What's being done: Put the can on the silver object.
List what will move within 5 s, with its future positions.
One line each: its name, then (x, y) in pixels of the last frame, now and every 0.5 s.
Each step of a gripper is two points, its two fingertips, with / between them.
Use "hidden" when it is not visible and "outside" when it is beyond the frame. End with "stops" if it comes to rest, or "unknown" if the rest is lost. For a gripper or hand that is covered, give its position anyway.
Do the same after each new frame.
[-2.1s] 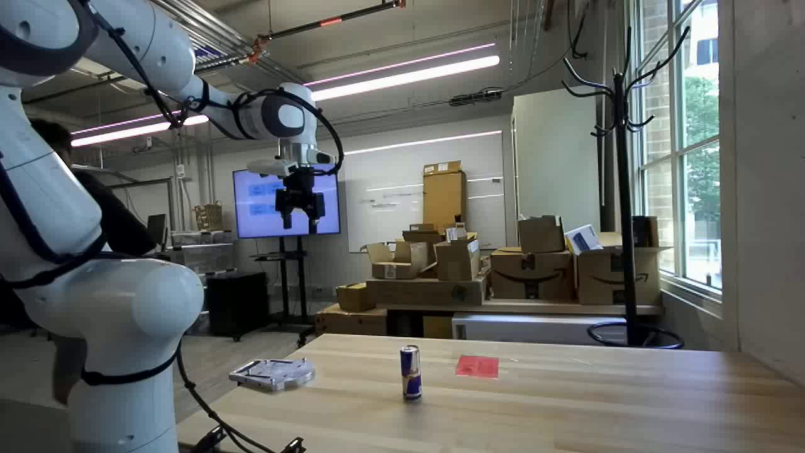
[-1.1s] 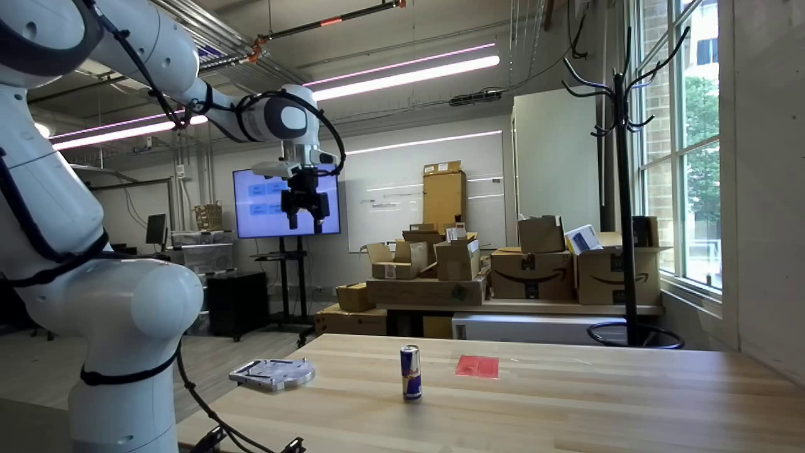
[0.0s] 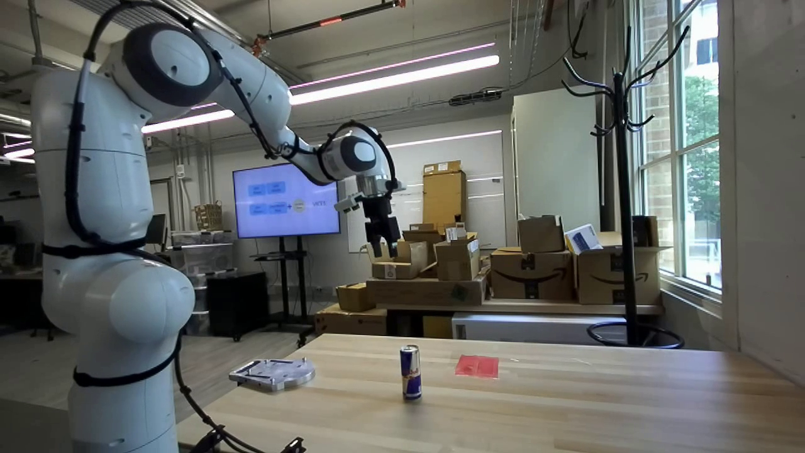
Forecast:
blue and silver Red Bull can: (411, 372) (411, 372) (411, 372) (411, 372) (411, 372) (411, 372) (411, 372) (411, 372) (411, 372) (411, 339) (381, 297)
gripper: (395, 257)/(379, 258) (409, 292)/(394, 291) (417, 318)/(403, 313) (418, 337)/(404, 330) (415, 350)/(400, 342) (415, 356)/(400, 348) (414, 362)/(398, 353) (412, 367)/(401, 360) (412, 367)/(402, 361) (413, 334)/(402, 330) (386, 288)/(373, 287)

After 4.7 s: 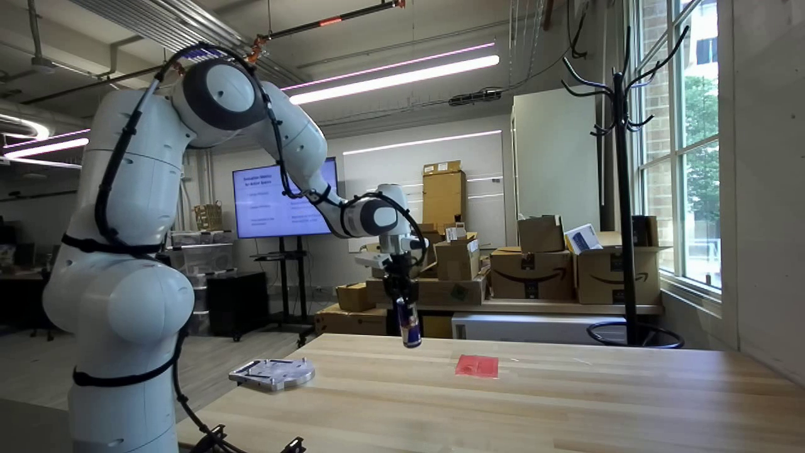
blue and silver Red Bull can: (409, 322) (367, 287) (332, 293) (300, 301) (291, 313) (285, 319) (280, 331) (278, 340) (279, 345) stops
gripper: (410, 316)/(398, 313) (369, 280)/(356, 279) (329, 278)/(314, 278) (305, 292)/(289, 294) (296, 306)/(280, 309) (291, 308)/(275, 310) (285, 323)/(269, 325) (284, 332)/(267, 334) (285, 337)/(268, 339) (286, 340)/(270, 342) (295, 328)/(271, 332)

